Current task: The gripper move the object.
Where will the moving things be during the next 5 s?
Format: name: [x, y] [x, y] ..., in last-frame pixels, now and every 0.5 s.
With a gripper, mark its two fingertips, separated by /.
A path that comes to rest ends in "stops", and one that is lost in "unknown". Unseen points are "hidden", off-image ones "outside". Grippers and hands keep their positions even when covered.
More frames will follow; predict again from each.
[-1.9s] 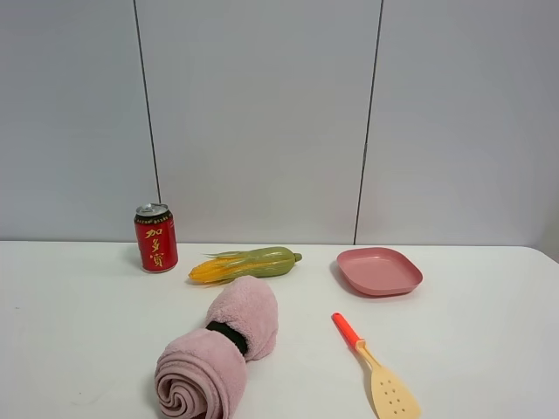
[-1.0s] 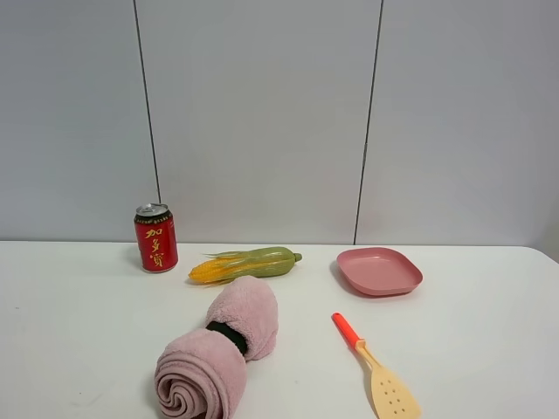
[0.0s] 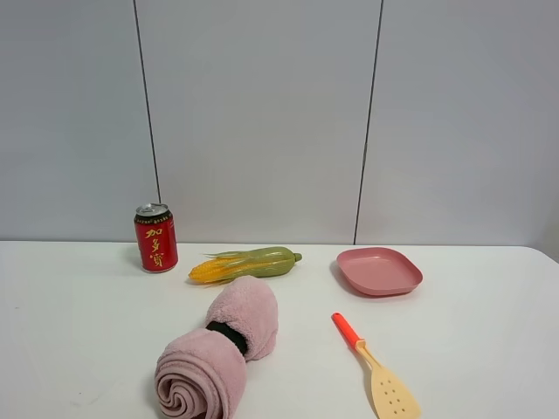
red drink can: [155, 237] [155, 237] [155, 237] [155, 237] [155, 237] [155, 237] [155, 237] [155, 237] [155, 237] [155, 237] [156, 226]
black robot gripper: outside outside outside outside [152, 211]/[101, 209] [157, 225]/[109, 221] [169, 230]/[122, 227] [178, 227]/[131, 224] [178, 228]/[132, 225] [180, 233]/[138, 230] [181, 225]/[141, 221]

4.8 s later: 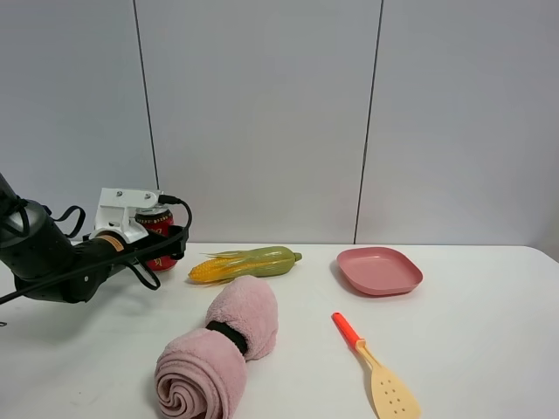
red drink can: [155, 237] [156, 209] [157, 180] [174, 153] [258, 148] [299, 195] [309, 229] [316, 247] [316, 256] [314, 267] [314, 269]
black robot gripper: [182, 237]/[141, 232] [180, 207]/[141, 204] [179, 177]/[140, 175] [195, 149]/[156, 148] [282, 143]/[240, 142] [324, 194]/[282, 189] [333, 231]/[293, 223] [337, 251]/[299, 242] [338, 259]/[298, 250] [338, 260]/[297, 251] [343, 224]/[299, 219]

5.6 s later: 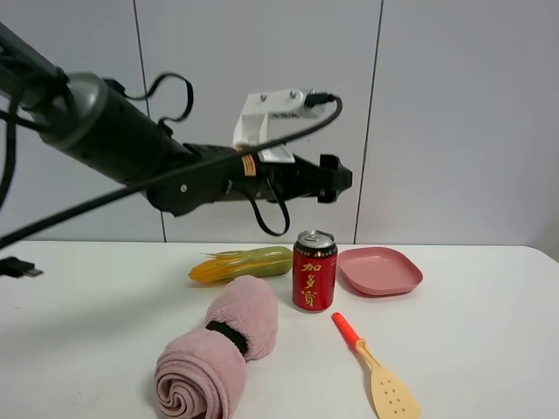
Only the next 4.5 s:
black robot gripper: [350, 179]/[301, 177] [280, 176]/[218, 174] [183, 170]/[115, 164] outside outside outside outside outside outside outside

